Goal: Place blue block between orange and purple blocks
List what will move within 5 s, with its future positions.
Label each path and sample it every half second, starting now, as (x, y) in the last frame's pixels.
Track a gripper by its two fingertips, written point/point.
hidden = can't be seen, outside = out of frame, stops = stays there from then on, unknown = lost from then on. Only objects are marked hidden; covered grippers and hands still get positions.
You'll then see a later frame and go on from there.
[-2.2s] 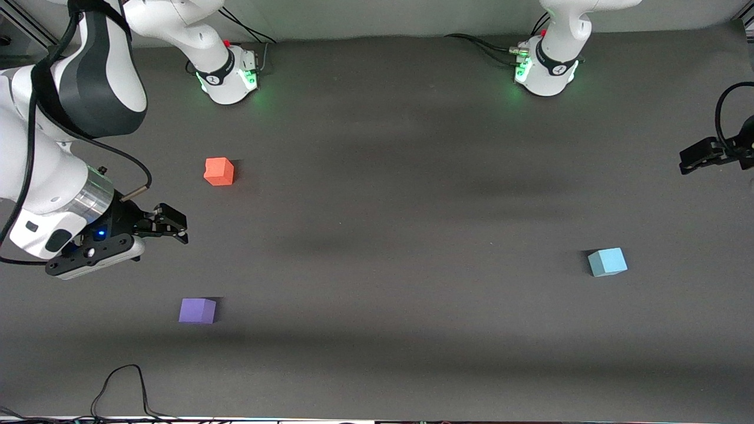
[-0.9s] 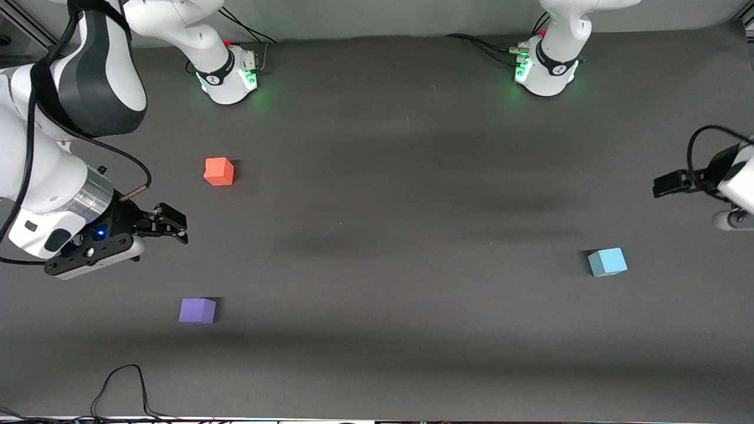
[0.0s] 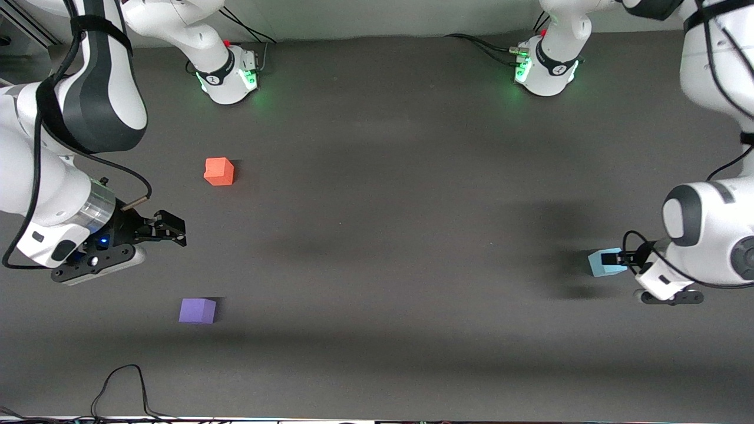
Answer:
light blue block: (608, 261) (607, 261) (623, 237) (642, 178) (550, 159) hidden hidden hidden (348, 196) stops
robot's left gripper: (606, 257)/(641, 256) (590, 265)/(620, 264) (602, 251)/(621, 251) (655, 172)/(682, 171) (535, 166)/(560, 162) (386, 187)/(406, 180) (344, 197)/(361, 191) (334, 203)/(362, 193) (397, 230)/(431, 213) (558, 233)/(600, 220) (651, 184)/(699, 176)
robot's right gripper: (140, 256)/(183, 242) (136, 258)/(179, 245) (115, 255)/(162, 242) (113, 233)/(157, 220) (93, 207)/(138, 192) (86, 193)/(130, 179) (110, 201)/(149, 189) (118, 202)/(159, 188) (179, 204)/(216, 191) (306, 183)/(336, 169) (330, 198)/(356, 184)

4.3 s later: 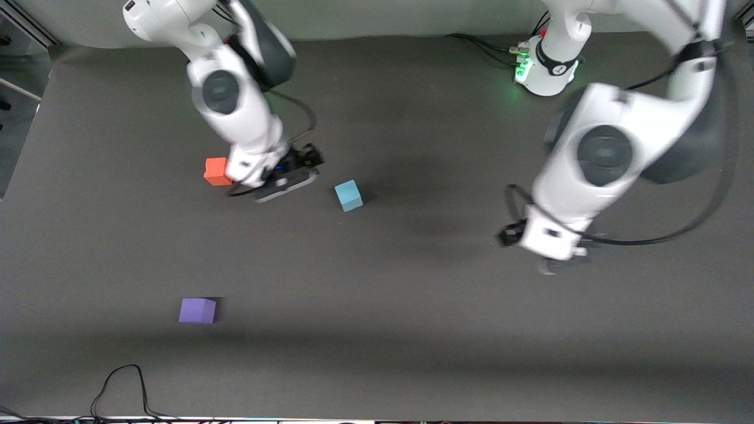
light blue block: (348, 196) (348, 196) (347, 197) (343, 201) (296, 214) (239, 229) (204, 240) (207, 241) stops
robot's left gripper: (514, 240)/(553, 224) (630, 197)/(678, 189) (643, 177)/(691, 171) (636, 176)/(685, 172) (634, 178)/(682, 174) (635, 181)/(684, 178) (641, 188)/(691, 184) (641, 188)/(692, 185) (636, 188)/(686, 185) (627, 187)/(676, 185) (627, 187)/(675, 185)
robot's right gripper: (282, 185)/(316, 172) (323, 196)/(351, 182) (333, 202)/(360, 188) (333, 205)/(351, 197) (274, 225)/(293, 221) (200, 233)/(219, 232) (199, 243)/(216, 242) (201, 243)/(218, 243) (203, 241)/(226, 240) (192, 239)/(222, 237) (137, 195)/(171, 188)

